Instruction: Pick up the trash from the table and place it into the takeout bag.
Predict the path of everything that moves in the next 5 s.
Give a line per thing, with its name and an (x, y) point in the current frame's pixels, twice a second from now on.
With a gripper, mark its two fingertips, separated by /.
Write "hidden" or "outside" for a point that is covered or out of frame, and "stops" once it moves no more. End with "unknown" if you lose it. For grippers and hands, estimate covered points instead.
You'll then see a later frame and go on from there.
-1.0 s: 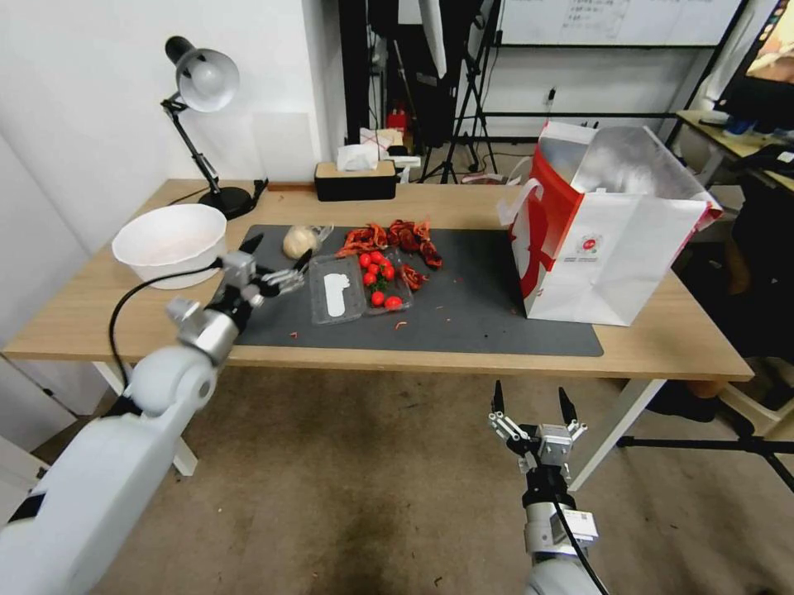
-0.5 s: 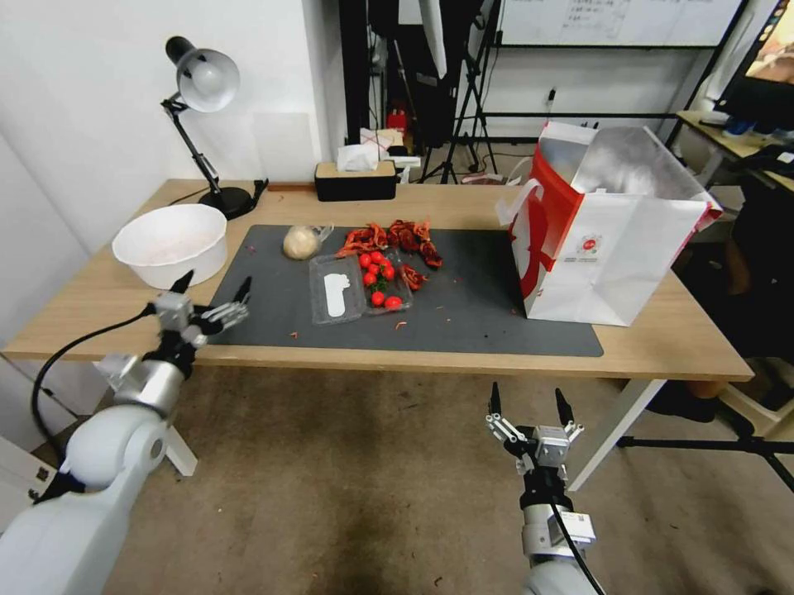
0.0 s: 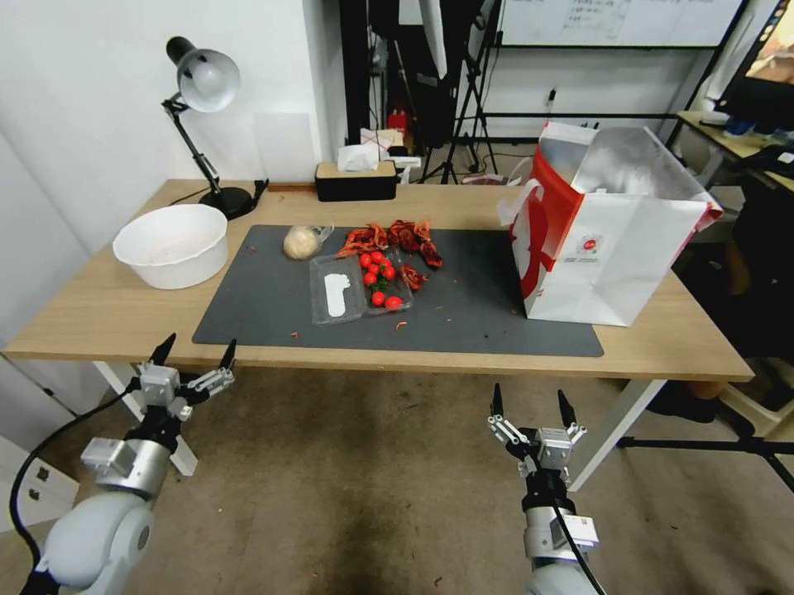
bun in clear plastic bag: (303, 242) (303, 242) (303, 242) (303, 242) (303, 242) (303, 242) (305, 240) (309, 238) (336, 210) (439, 140) (526, 117)
robot's left gripper: (178, 321)/(235, 327) (176, 343)/(235, 348) (184, 327)/(242, 333) (220, 278)/(273, 286) (249, 241)/(294, 249) (272, 233)/(313, 241) (284, 231)/(323, 239) (297, 234)/(319, 239) (322, 208)/(325, 209) (432, 131)/(434, 133) (534, 107)/(537, 108)

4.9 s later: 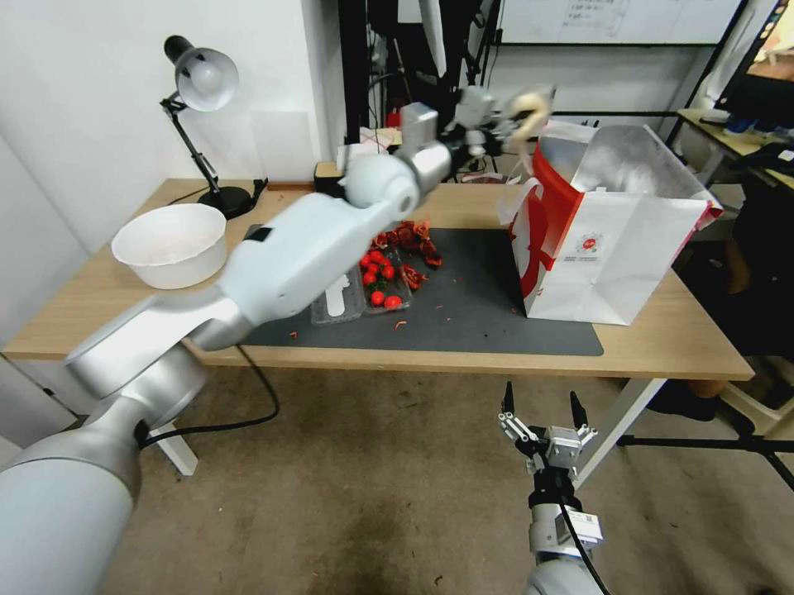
robot's left gripper: (524, 108)/(527, 109) (595, 110)/(598, 112) (611, 144)/(628, 154) (581, 139)/(625, 166) (511, 107)/(560, 130) (410, 140)/(453, 155) (340, 174)/(382, 188) (280, 212)/(324, 224) (247, 250)/(295, 263) (214, 289)/(268, 298) (203, 336)/(259, 342)

